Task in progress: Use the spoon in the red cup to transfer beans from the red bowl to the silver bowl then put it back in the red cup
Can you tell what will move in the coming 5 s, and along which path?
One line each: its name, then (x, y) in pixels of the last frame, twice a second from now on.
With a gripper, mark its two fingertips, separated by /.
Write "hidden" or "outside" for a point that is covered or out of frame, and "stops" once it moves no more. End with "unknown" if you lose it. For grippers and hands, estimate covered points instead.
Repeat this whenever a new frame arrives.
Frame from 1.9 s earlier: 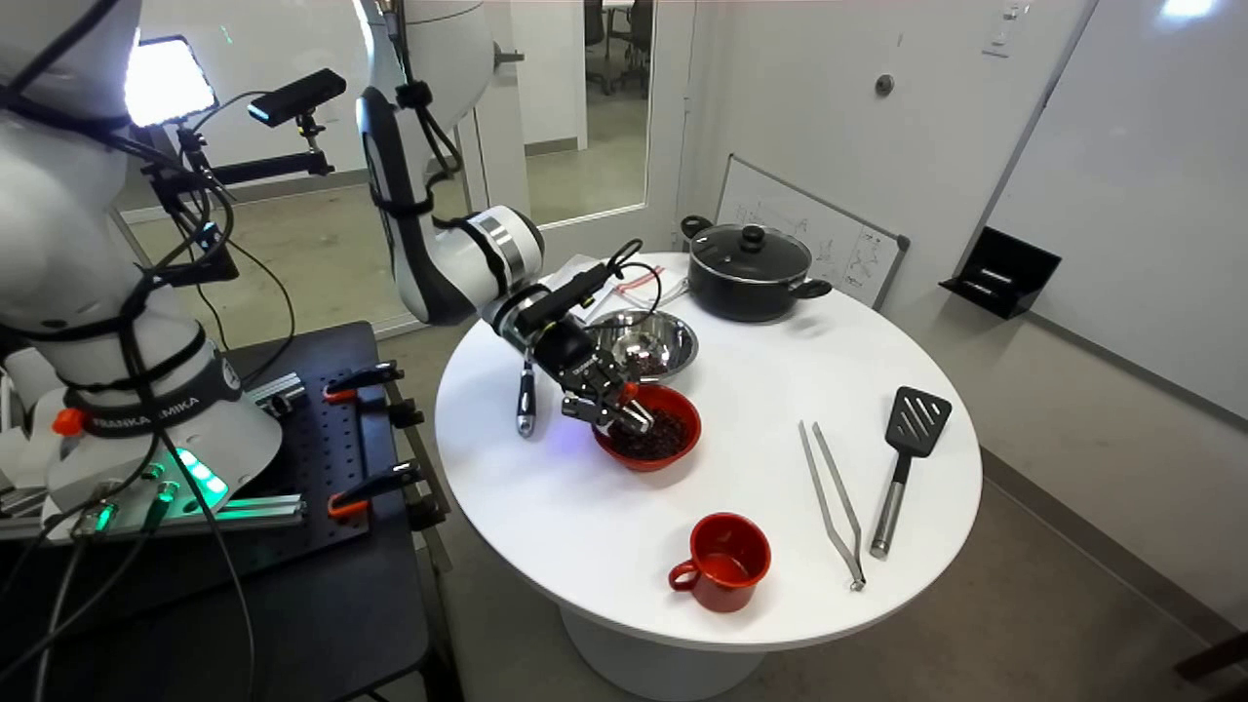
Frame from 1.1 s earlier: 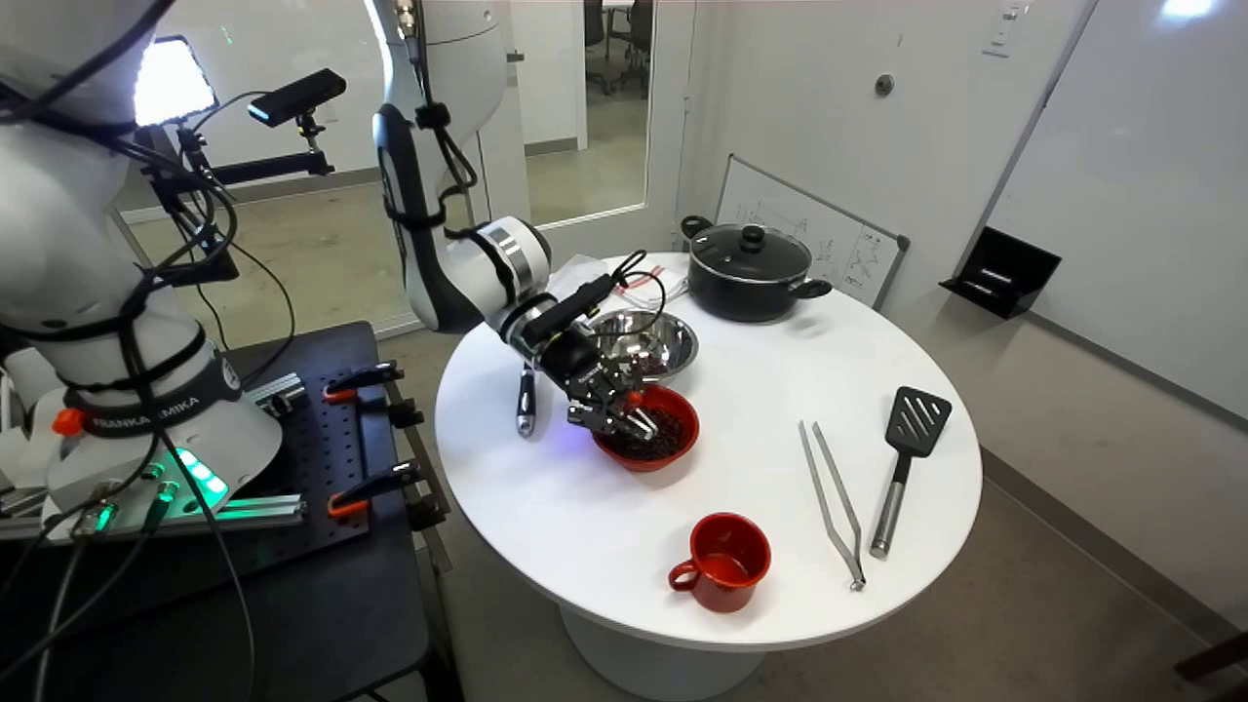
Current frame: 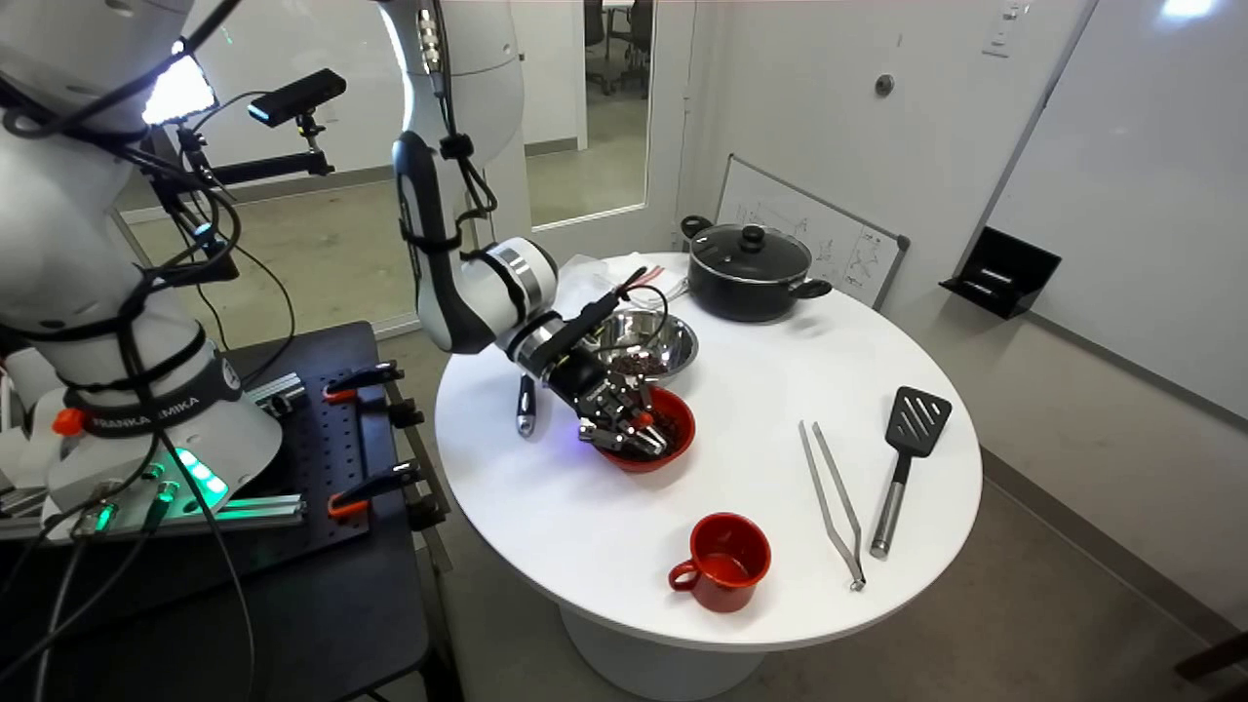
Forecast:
red-handled spoon: (642, 427) (649, 437) (656, 444) (660, 446) (662, 445) (663, 442) (660, 440) (653, 439) (645, 432) (638, 424) (636, 413)
gripper: (665, 445)/(663, 448) (673, 460)/(671, 463) (682, 464)/(679, 467) (687, 465)/(685, 468) (690, 463)/(688, 466) (691, 458)/(689, 461) (690, 454)/(688, 458) (682, 452)/(680, 456) (669, 444)/(667, 448) (666, 435)/(664, 439) (669, 426)/(667, 430)

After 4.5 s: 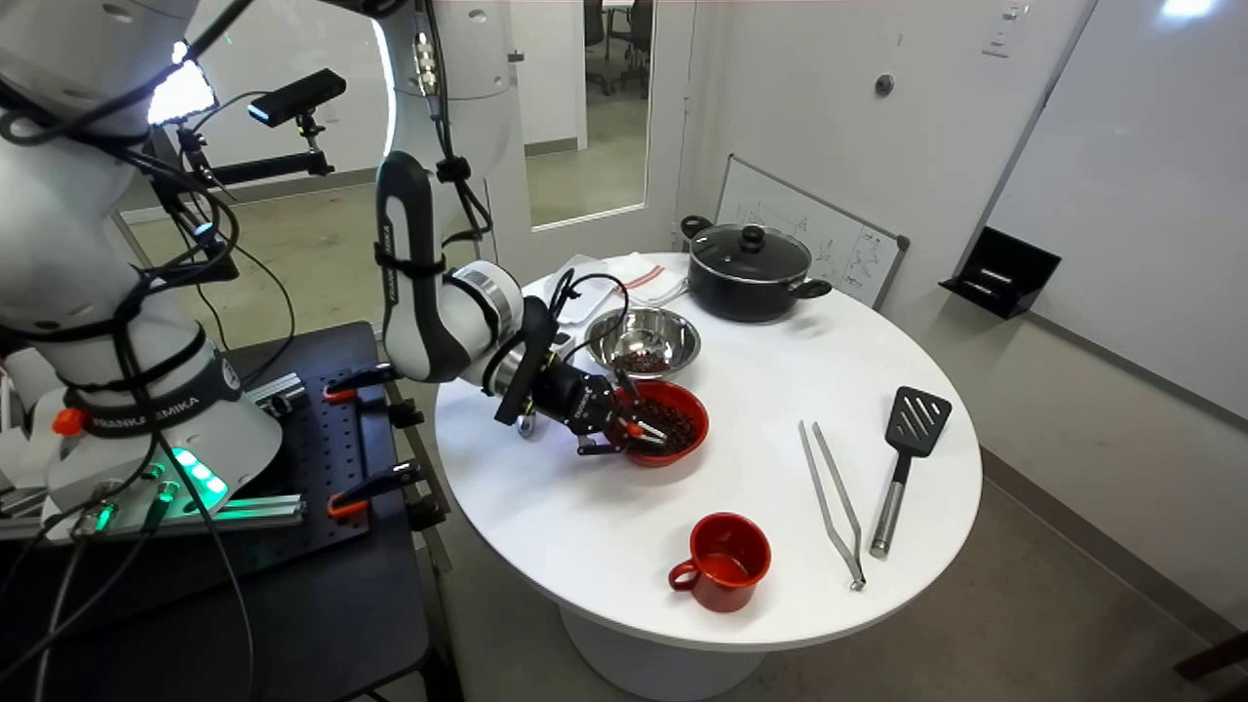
red-handled spoon: (638, 423) (636, 413) (635, 402) (634, 390) (636, 371) (639, 361) (641, 341) (644, 333) stops
gripper: (666, 435)/(664, 439) (669, 426)/(667, 430) (670, 416)/(669, 421) (667, 400)/(666, 405) (669, 380)/(667, 384) (671, 371)/(670, 375) (670, 346)/(668, 350) (670, 327)/(668, 331) (677, 326)/(676, 330) stops

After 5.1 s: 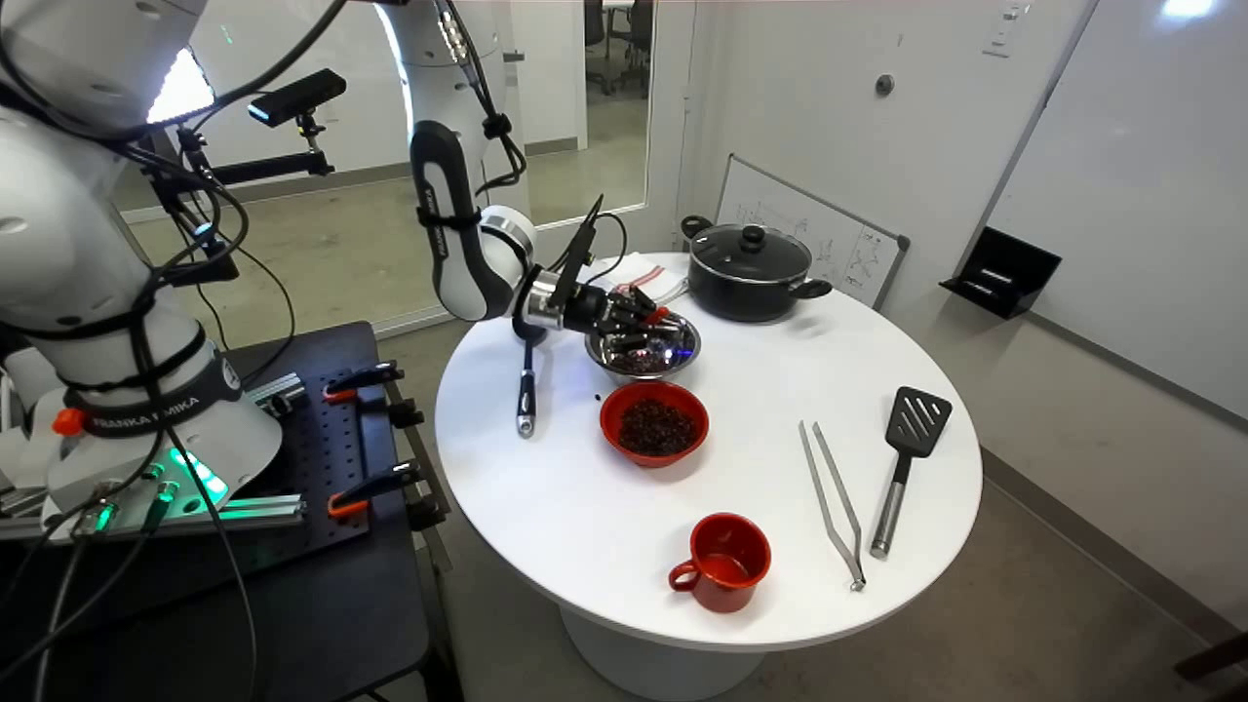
red-handled spoon: (651, 326) (649, 320) (654, 317) (658, 312) (661, 304) (662, 287) (647, 280) (615, 314) (622, 342) (626, 368) (617, 415)
gripper: (679, 327)/(679, 330) (682, 319)/(682, 322) (690, 317)/(689, 320) (695, 315)/(694, 317) (696, 308)/(696, 309) (701, 293)/(700, 295) (695, 278)/(693, 282) (644, 324)/(642, 330) (676, 335)/(675, 340) (669, 345)/(668, 350) (651, 407)/(649, 412)

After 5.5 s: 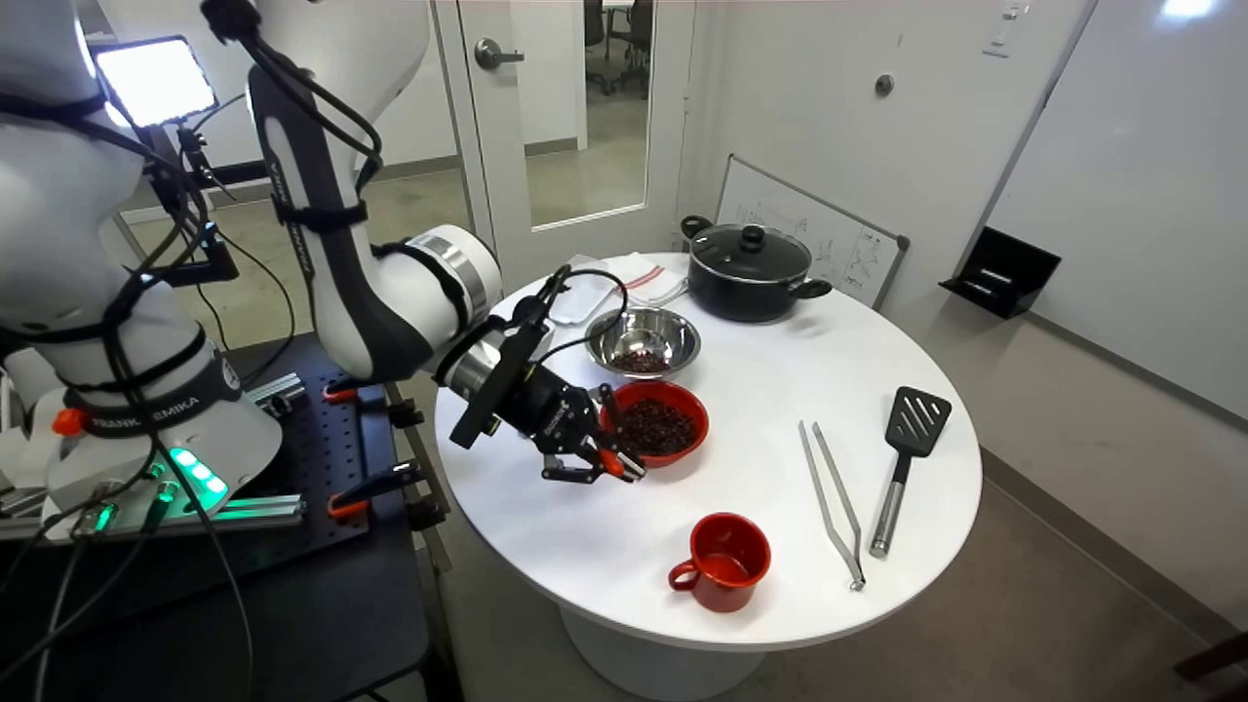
red-handled spoon: (608, 460) (602, 533) (601, 549) (602, 532) (602, 528) (606, 511) (605, 500) (603, 489) (605, 471) (642, 458) (681, 486)
gripper: (646, 470)/(644, 474) (634, 557)/(630, 561) (636, 574)/(632, 577) (631, 556)/(627, 559) (629, 555)/(625, 558) (641, 527)/(638, 530) (645, 526)/(642, 530) (644, 514)/(641, 518) (648, 493)/(643, 497) (692, 479)/(688, 484) (737, 515)/(731, 520)

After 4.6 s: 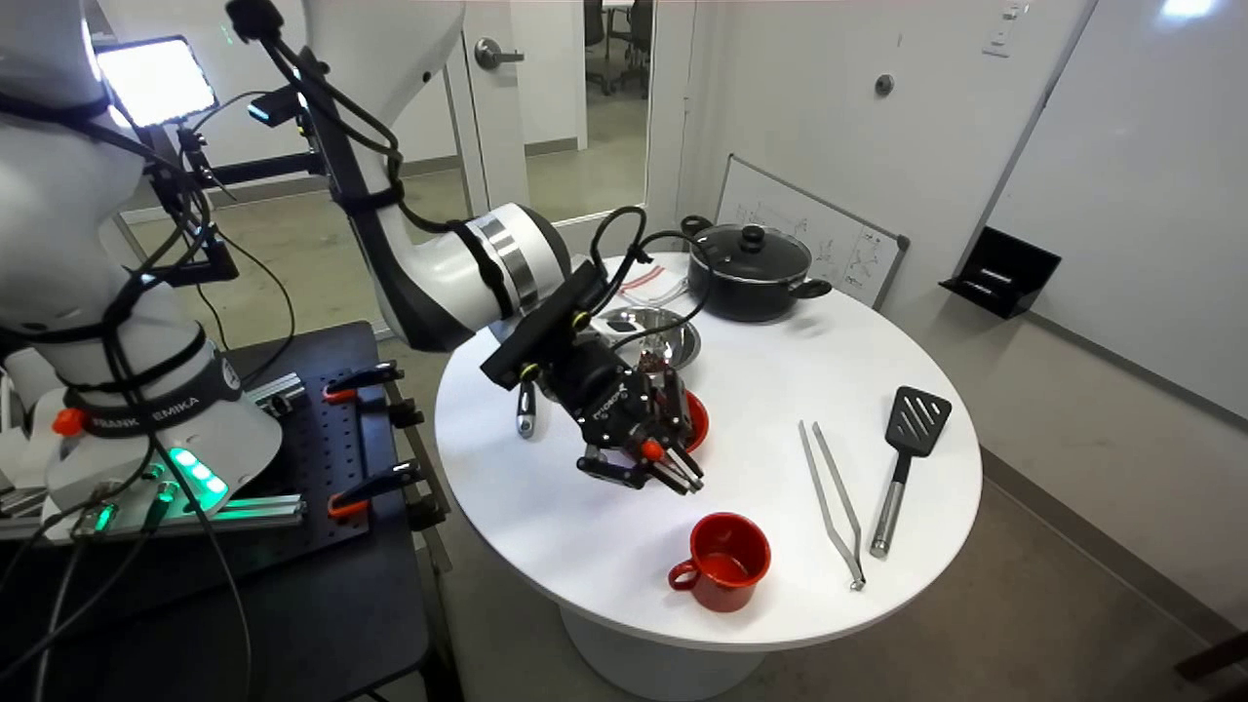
red-handled spoon: (651, 456) (688, 493) (678, 494) (686, 492) (701, 491) (717, 491) (736, 511) (740, 529) (743, 541) (745, 550) (745, 555)
gripper: (705, 483)/(700, 488) (736, 523)/(731, 528) (718, 535)/(712, 540) (721, 555)/(715, 559) (747, 571)/(741, 576) (765, 524)/(760, 528) (786, 550)/(780, 555) (783, 570)/(778, 574) (785, 584)/(780, 587) (783, 593)/(778, 597) (783, 598)/(778, 601)

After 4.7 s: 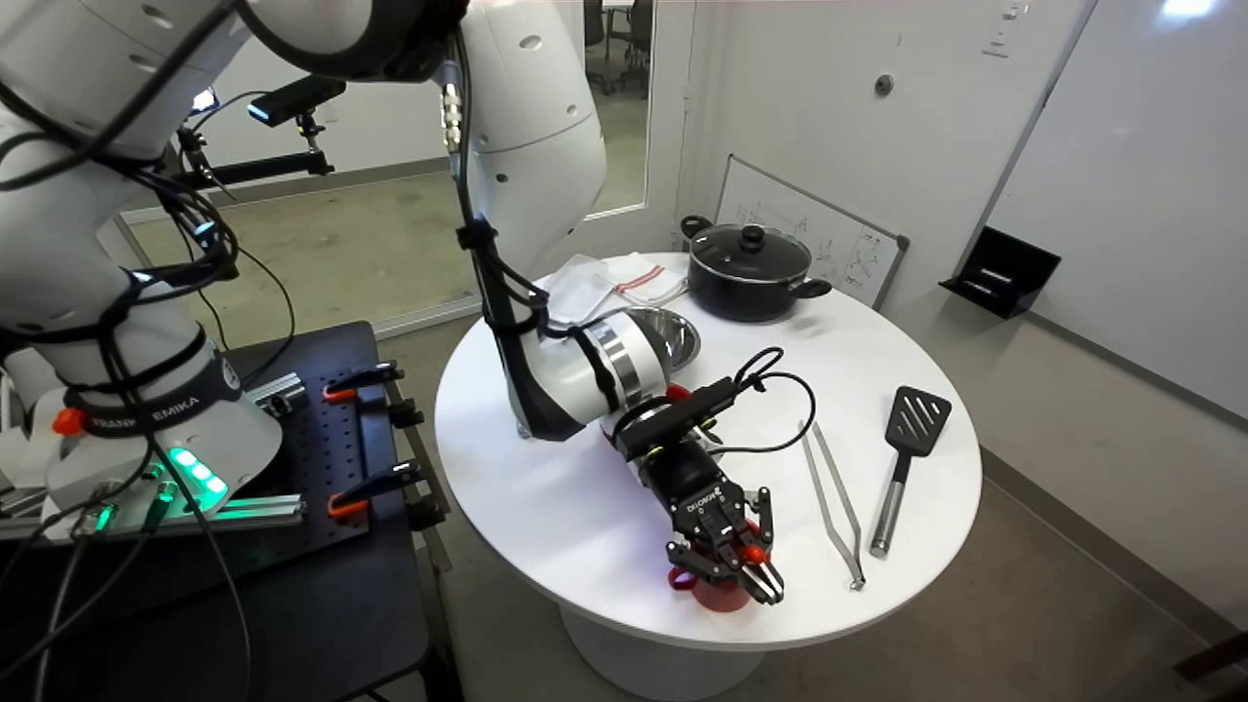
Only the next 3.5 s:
gripper: (783, 595)/(778, 598) (781, 600)/(776, 603) (778, 605)/(773, 608) (781, 606)/(774, 611) (797, 592)/(751, 623) (792, 541)/(725, 587) (742, 423)/(676, 472) (713, 332)/(654, 395)

